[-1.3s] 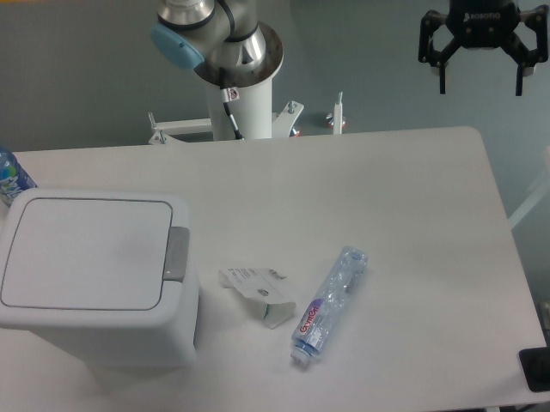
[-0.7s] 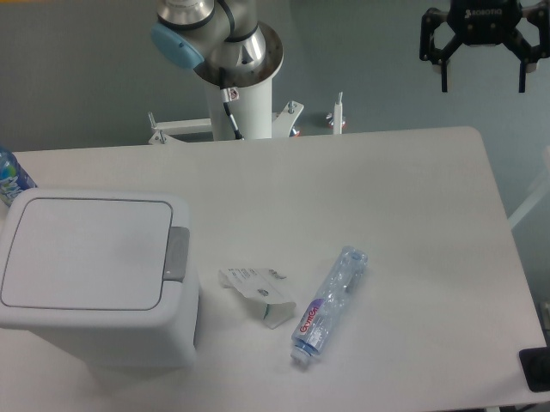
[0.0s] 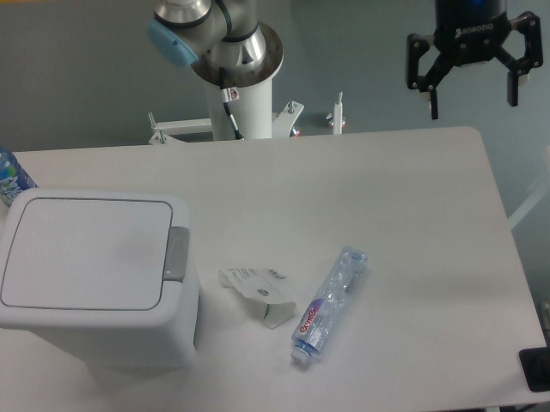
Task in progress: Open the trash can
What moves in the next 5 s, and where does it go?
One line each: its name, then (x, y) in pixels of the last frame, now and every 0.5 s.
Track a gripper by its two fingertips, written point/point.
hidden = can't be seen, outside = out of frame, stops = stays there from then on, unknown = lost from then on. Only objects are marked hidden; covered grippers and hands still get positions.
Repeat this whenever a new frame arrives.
white trash can lid: (88, 253) (88, 253) (88, 253) (88, 253) (88, 253) (88, 253) (88, 253) (88, 253) (88, 253) (88, 253) (50, 239)
gripper: (506, 107)/(432, 120) (433, 154)/(362, 162) (328, 218)/(264, 223) (274, 256)/(214, 258) (260, 261)/(201, 264) (249, 263)/(189, 265) (244, 265)/(184, 267) (240, 265)/(180, 267) stops

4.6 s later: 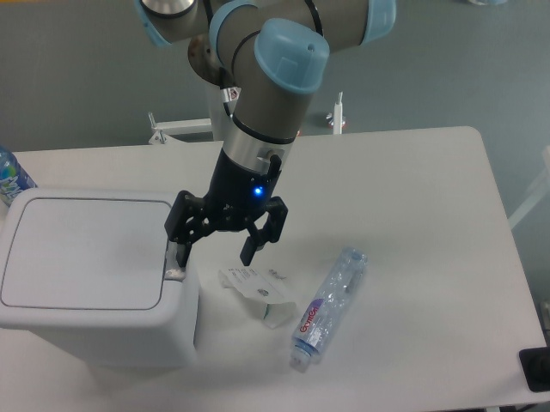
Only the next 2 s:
white trash can lid: (88, 253) (39, 235) (12, 226) stops
gripper: (240, 265)/(180, 267) (240, 265)/(181, 268) (242, 258)/(176, 257) (357, 219)/(285, 234) (424, 189)/(352, 207)

